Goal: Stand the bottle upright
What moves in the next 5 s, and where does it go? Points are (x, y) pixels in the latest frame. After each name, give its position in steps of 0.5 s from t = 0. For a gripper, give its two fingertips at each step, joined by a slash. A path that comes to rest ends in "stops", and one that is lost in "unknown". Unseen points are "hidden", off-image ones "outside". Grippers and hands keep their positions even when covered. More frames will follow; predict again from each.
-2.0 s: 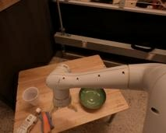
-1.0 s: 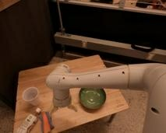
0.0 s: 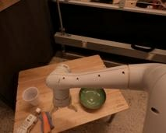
robot's right gripper: (73, 112)/(51, 116) (74, 103)/(53, 104) (73, 98)/(53, 92) (67, 101)/(47, 92) (65, 102)/(45, 93) (65, 102)/(46, 92) (62, 106)/(46, 91) (62, 102)/(48, 87) (59, 106)/(45, 94) (52, 105)/(46, 101) (49, 106)/(43, 102)

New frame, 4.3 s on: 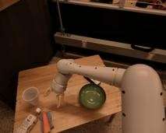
translucent plastic cup: (31, 96) (31, 96) (31, 96) (31, 96) (30, 96) (29, 96) (27, 95) (26, 95) stops
robot's right gripper: (56, 106)/(46, 98) (49, 105)/(44, 102) (50, 108)/(39, 101) (48, 108)/(36, 102) (46, 109)/(34, 104) (45, 111)/(33, 106) (43, 112)/(30, 108) (41, 113)/(29, 109) (42, 113)/(30, 108) (43, 114)/(30, 109) (42, 114)/(30, 110)

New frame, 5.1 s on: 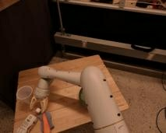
clear plastic bottle with white cap: (28, 123) (29, 121) (30, 119) (35, 110) (40, 100) (45, 90) (50, 87) (53, 86) (54, 84) (56, 77) (59, 74)
robot's right gripper: (40, 114)/(31, 110) (37, 113)/(33, 112) (37, 106)/(33, 105) (36, 92)/(32, 91) (38, 85)/(33, 84) (43, 81)/(38, 79) (51, 77)/(46, 75) (51, 77)/(46, 75) (55, 76)/(51, 75) (56, 69)/(51, 68) (59, 66)/(55, 65)

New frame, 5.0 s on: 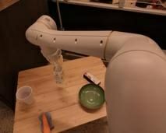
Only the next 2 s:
clear plastic bottle with white cap: (59, 74) (61, 77) (62, 81) (62, 85) (63, 87)
robot's right gripper: (59, 66)/(55, 65) (61, 68)/(56, 67) (61, 72)/(57, 71) (62, 75)/(58, 74) (63, 77)/(59, 77)

